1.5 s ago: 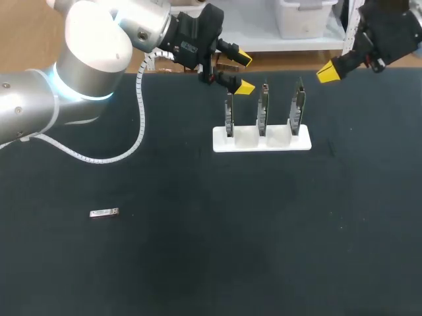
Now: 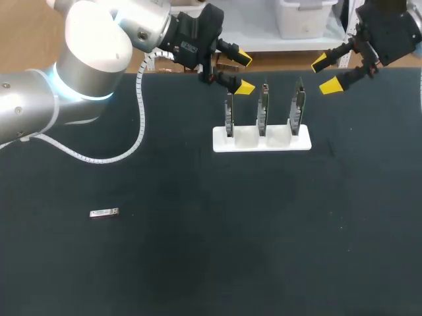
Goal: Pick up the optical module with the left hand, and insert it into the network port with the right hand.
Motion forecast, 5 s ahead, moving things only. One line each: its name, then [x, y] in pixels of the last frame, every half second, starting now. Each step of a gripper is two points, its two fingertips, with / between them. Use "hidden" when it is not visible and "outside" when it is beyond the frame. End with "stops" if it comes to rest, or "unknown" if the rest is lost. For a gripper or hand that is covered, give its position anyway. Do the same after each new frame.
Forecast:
robot's left gripper: [249, 63]/[251, 89] [241, 41]/[244, 70] [190, 50]/[192, 83] [149, 77]/[152, 110] [149, 79]/[152, 112] [118, 109]/[119, 140] [89, 136]/[91, 167] [91, 134]/[93, 166] [74, 167]/[80, 196] [65, 181]/[68, 211] [66, 193]/[68, 227]

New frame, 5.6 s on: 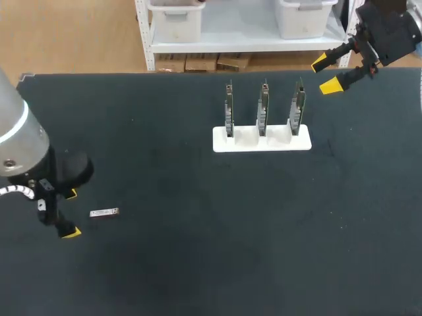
small silver optical module: [104, 213] [104, 213] [104, 213] [104, 213] [104, 213] [104, 213] [104, 213] [104, 213] [105, 211] [102, 179] [98, 161]
robot's left gripper: [72, 197]/[76, 232] [81, 199]/[84, 234] [87, 202]/[89, 236] [93, 202]/[93, 237] [96, 203]/[95, 238] [97, 203]/[97, 237] [97, 202]/[97, 236] [97, 209]/[97, 227] [97, 213]/[97, 218] [94, 188]/[95, 192] [88, 168]/[88, 172]

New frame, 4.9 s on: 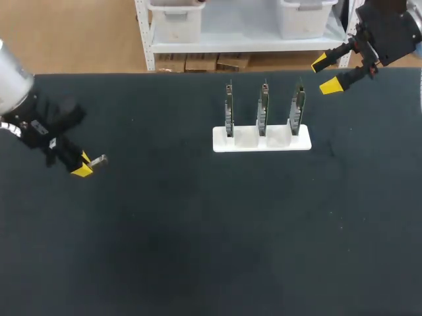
small silver optical module: [96, 162] [107, 155] [161, 87] [160, 77] [207, 49] [259, 24] [257, 19] [267, 20] [274, 31] [281, 42] [289, 51]
robot's left gripper: [88, 168]/[88, 172] [98, 164]/[98, 168] [156, 95]/[155, 100] [151, 95]/[150, 100] [210, 50]/[209, 55] [261, 32]/[260, 37] [252, 28]/[251, 32] [264, 29]/[264, 33] [272, 44]/[273, 48] [281, 54]/[281, 57] [289, 61]/[289, 64]

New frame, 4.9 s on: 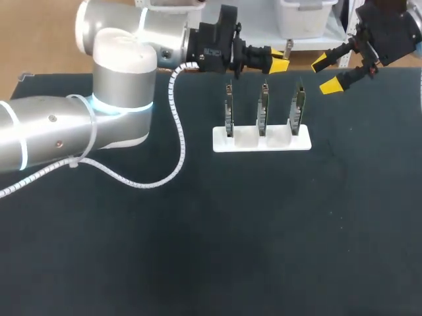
small silver optical module: [288, 51] [294, 55] [301, 59] [308, 63] [313, 63] [312, 65] stops
robot's left gripper: [286, 61]/[286, 64] [295, 62]/[296, 65] [299, 68]/[300, 71] [304, 73]/[305, 76] [310, 72]/[311, 75] [307, 76]/[308, 79] stops
robot's right gripper: [321, 89]/[314, 69] [321, 89]/[314, 69] [321, 89]/[314, 69] [321, 89]/[314, 69] [321, 89]/[314, 69] [321, 89]/[314, 69] [321, 89]/[314, 69] [321, 89]/[314, 69] [321, 89]/[314, 69] [321, 89]/[314, 69] [332, 79]/[326, 57]

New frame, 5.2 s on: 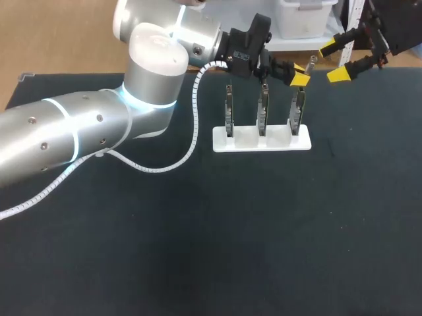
robot's left gripper: [306, 77]/[307, 80] [306, 77]/[307, 80] [306, 77]/[307, 80] [306, 77]/[307, 80] [306, 77]/[307, 80] [306, 77]/[307, 80] [306, 77]/[306, 80] [306, 77]/[307, 80] [306, 69]/[308, 88] [304, 61]/[306, 85] [290, 64]/[294, 89]
robot's right gripper: [328, 76]/[320, 53] [319, 74]/[311, 52] [315, 72]/[306, 50] [315, 73]/[306, 51] [314, 73]/[305, 51] [314, 72]/[305, 51] [311, 64]/[309, 58] [311, 63]/[310, 60] [310, 62]/[308, 59] [312, 62]/[310, 58] [315, 61]/[313, 58]

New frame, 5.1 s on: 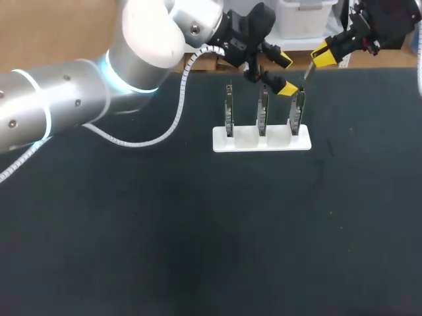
small silver optical module: [311, 68] [311, 68] [313, 68] [311, 68] [310, 68] [307, 68] [305, 75] stops
robot's right gripper: [315, 62]/[313, 58] [314, 62]/[313, 58] [316, 62]/[314, 59] [316, 60]/[314, 56] [315, 60]/[313, 56] [309, 62]/[307, 58] [308, 69]/[306, 65] [308, 70]/[307, 66] [308, 68]/[307, 64] [307, 70]/[305, 66] [305, 70]/[304, 67]

